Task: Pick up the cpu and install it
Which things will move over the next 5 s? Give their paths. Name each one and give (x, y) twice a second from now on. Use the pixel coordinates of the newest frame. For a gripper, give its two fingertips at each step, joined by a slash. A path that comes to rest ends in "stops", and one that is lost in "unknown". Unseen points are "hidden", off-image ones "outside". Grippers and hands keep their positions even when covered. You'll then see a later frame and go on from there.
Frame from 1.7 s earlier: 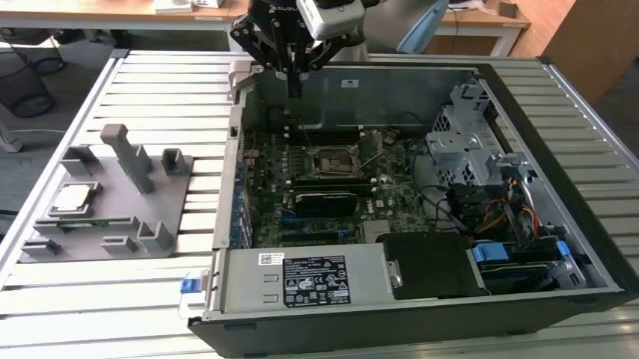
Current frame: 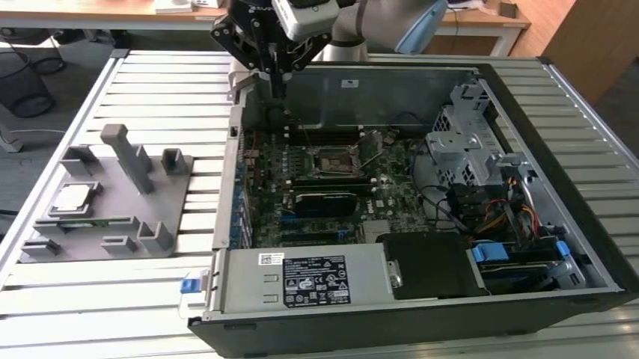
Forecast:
gripper: (281, 105)/(281, 105) (279, 105)/(279, 105) (277, 105)/(276, 105) (275, 105)/(275, 105) (273, 106)/(273, 106) (267, 106)/(266, 106) (265, 106)/(264, 106) (262, 106)/(262, 106) (261, 106)/(260, 106) (259, 107)/(259, 106) (256, 107)/(255, 107)

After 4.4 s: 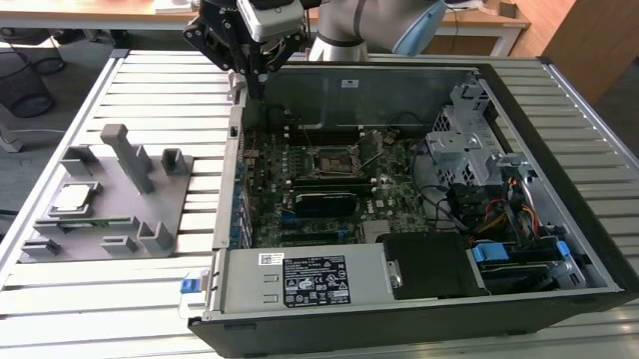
gripper: (260, 106)/(259, 106) (256, 107)/(255, 107) (254, 107)/(254, 107) (252, 107)/(252, 107) (250, 107)/(249, 107) (245, 108)/(245, 107) (244, 108)/(244, 108) (242, 108)/(242, 108) (240, 108)/(240, 108) (238, 108)/(238, 108) (235, 108)/(234, 108)

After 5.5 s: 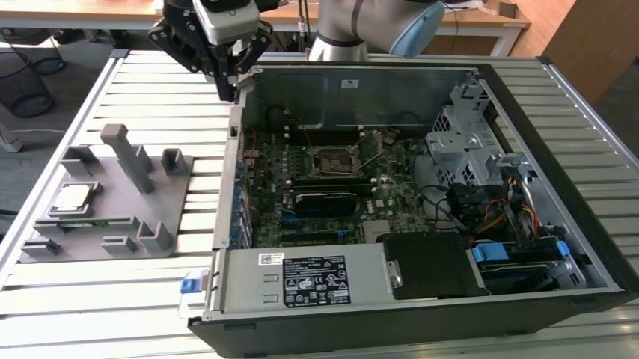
gripper: (233, 108)/(233, 108) (231, 109)/(230, 109) (229, 109)/(229, 109) (224, 109)/(223, 109) (221, 109)/(221, 109) (219, 110)/(218, 110) (217, 110)/(217, 110) (216, 110)/(215, 110) (212, 110)/(211, 110) stops

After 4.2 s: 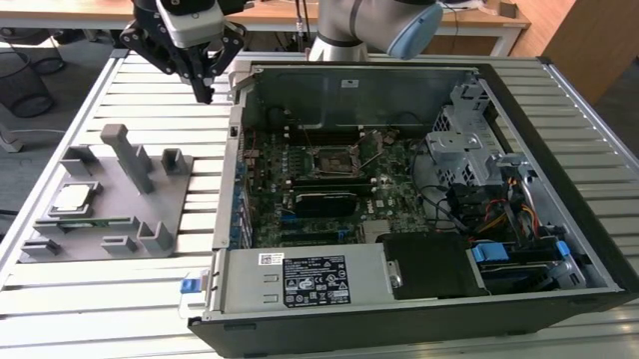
gripper: (211, 110)/(211, 110) (209, 111)/(209, 110) (207, 111)/(207, 111) (205, 111)/(205, 111) (203, 111)/(202, 111) (200, 111)/(200, 111) (198, 111)/(197, 111) (196, 112)/(196, 112) (193, 112)/(192, 112) stops

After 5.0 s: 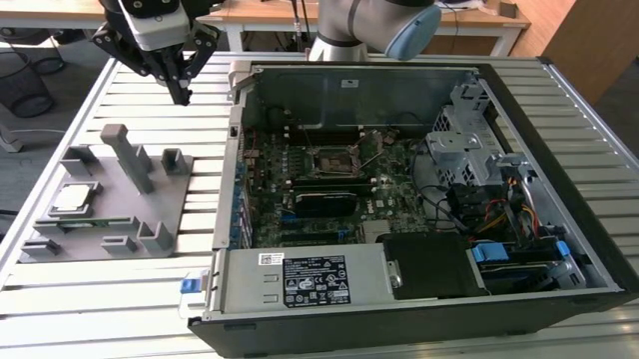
gripper: (190, 112)/(189, 112) (188, 112)/(188, 112) (187, 113)/(187, 113) (186, 113)/(185, 113) (184, 113)/(183, 113) (182, 113)/(182, 113) (180, 113)/(180, 113) (179, 113)/(179, 113) (177, 113)/(177, 113) stops

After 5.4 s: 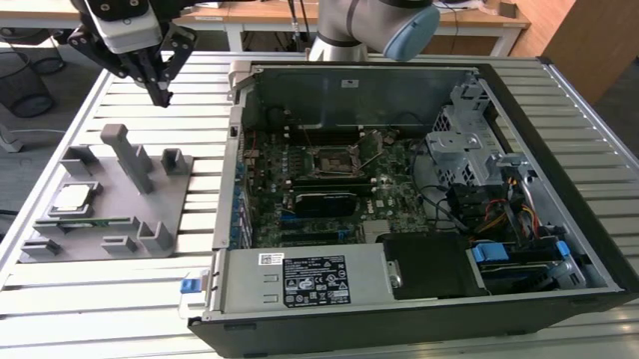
gripper: (171, 114)/(171, 114) (169, 114)/(169, 114) (167, 114)/(166, 114) (165, 115)/(164, 115) (162, 115)/(162, 115) (160, 115)/(160, 115) (158, 115)/(158, 115) (156, 115)/(156, 115) (154, 116)/(153, 116) (149, 116)/(148, 116) (139, 116)/(138, 116)

